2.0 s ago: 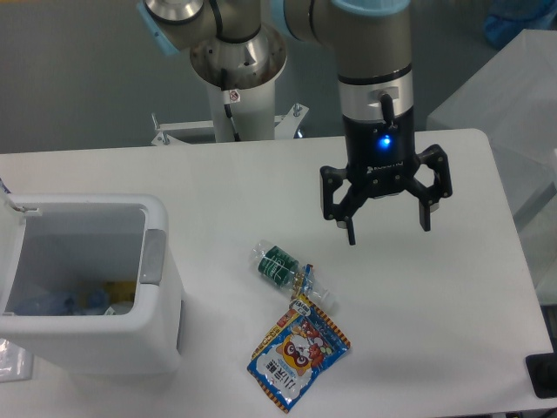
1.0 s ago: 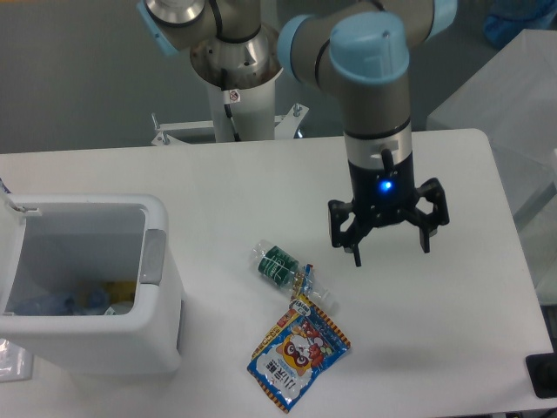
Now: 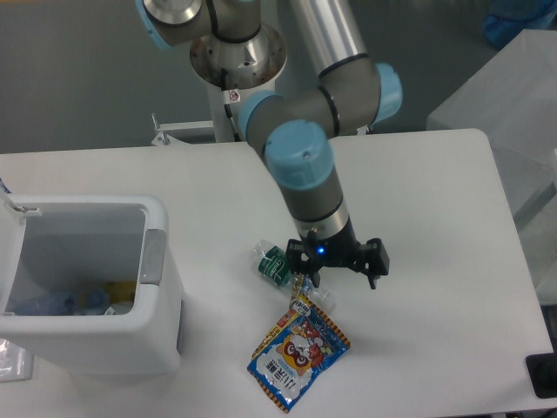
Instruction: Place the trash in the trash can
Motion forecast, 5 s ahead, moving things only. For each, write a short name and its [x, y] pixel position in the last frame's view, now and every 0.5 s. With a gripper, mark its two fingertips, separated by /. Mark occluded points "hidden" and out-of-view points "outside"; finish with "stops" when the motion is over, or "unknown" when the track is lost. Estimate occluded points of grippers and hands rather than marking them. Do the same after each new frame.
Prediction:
gripper: [373, 281]/[321, 279] [351, 301]/[302, 295] [328, 312]/[287, 291] [319, 316]/[280, 293] [311, 319]/[273, 296] [312, 320]/[275, 297] [314, 323]/[276, 300] [314, 325]/[276, 301] [316, 329]/[278, 305] [322, 328]/[284, 305] [322, 329]/[284, 306]

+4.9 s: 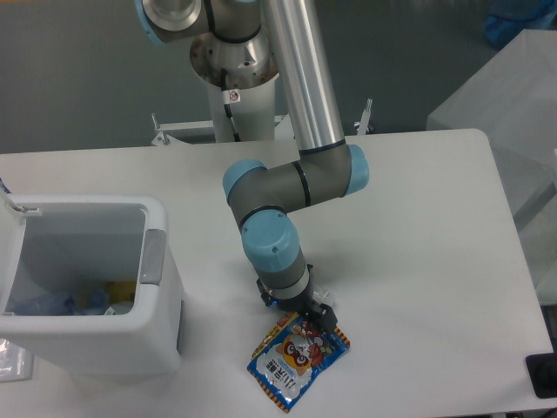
blue snack bag: [298, 353] [298, 353] [298, 354] [298, 356] [306, 359] [315, 359] [314, 361] [305, 364] [310, 363] [314, 363] [291, 355]
clear plastic bottle with green label: [292, 275] [292, 275] [292, 275] [292, 275] [292, 282] stops
gripper: [323, 329]/[284, 306] [322, 329]/[283, 307] [322, 329]/[283, 307] [318, 328]/[290, 312] [311, 326]/[300, 320] [310, 327]/[306, 325] [310, 325]/[310, 325] [306, 323]/[306, 323] [302, 318]/[302, 318] [305, 324]/[305, 324] [281, 306]/[281, 306]

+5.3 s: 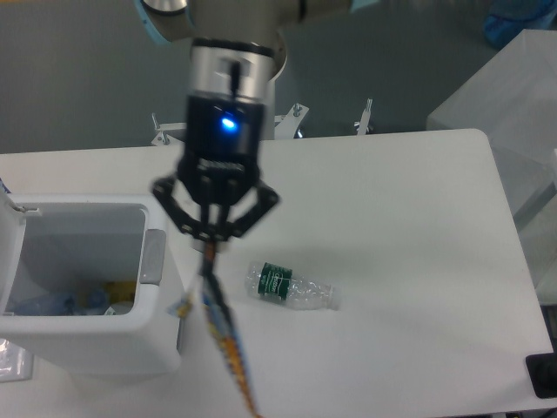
blue snack bag: [225, 335] [70, 267] [36, 251] [34, 255] [43, 268] [83, 287] [110, 298] stops
gripper: [210, 269]/[210, 269] [100, 217]/[100, 217] [44, 205]/[44, 205] [56, 218]/[56, 218] [65, 230]/[65, 230] [94, 240]/[56, 214] [171, 233]/[107, 205] [319, 228]/[256, 221] [369, 235]/[314, 241] [404, 260]/[348, 269] [407, 277]/[346, 276]

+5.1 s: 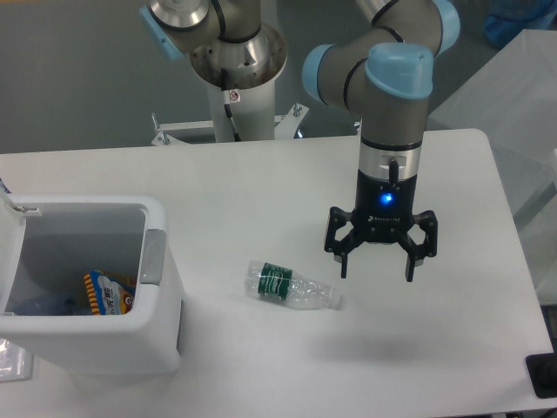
gripper: [404, 279]/[344, 275] [415, 281]/[358, 265] [412, 277]/[370, 250] [416, 273]/[382, 242] [375, 303]/[352, 266] [342, 308]/[325, 269] [335, 312]/[319, 272] [335, 315]/[320, 277] [339, 314]/[326, 282] [337, 311]/[326, 284] [336, 307]/[326, 284]

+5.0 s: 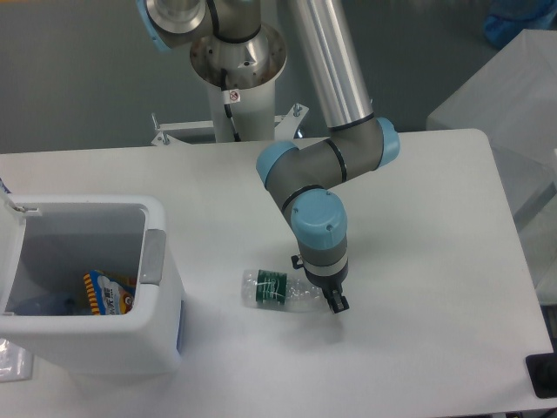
clear plastic bottle with green label: [288, 291] [290, 305] [298, 309] [305, 313] [319, 346] [323, 369] [203, 310] [82, 251] [44, 239] [47, 253] [49, 269]
gripper: [336, 307]/[326, 284] [334, 303]/[326, 284] [334, 300]/[327, 284] [356, 301]/[346, 286] [368, 329]/[352, 317] [361, 344]/[340, 336] [285, 305]/[260, 298] [142, 246]/[117, 237] [98, 239]/[75, 228] [104, 248]/[81, 237] [109, 255]/[85, 244]

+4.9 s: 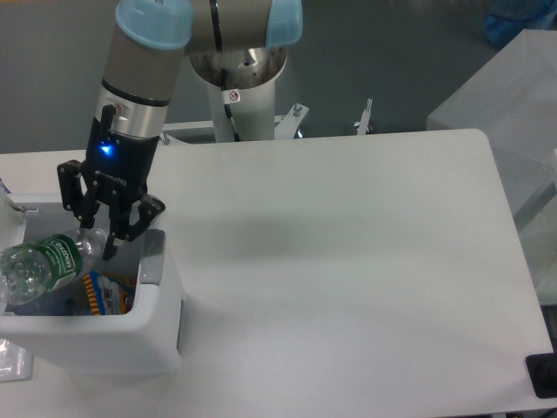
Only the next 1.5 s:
blue snack bag: [110, 298] [108, 300] [103, 307] [103, 307]
clear plastic bottle with green label: [49, 263] [61, 284] [96, 280] [96, 280]
gripper: [108, 255]/[84, 244] [114, 256]/[84, 241] [130, 246]/[71, 218] [292, 242]/[215, 228]

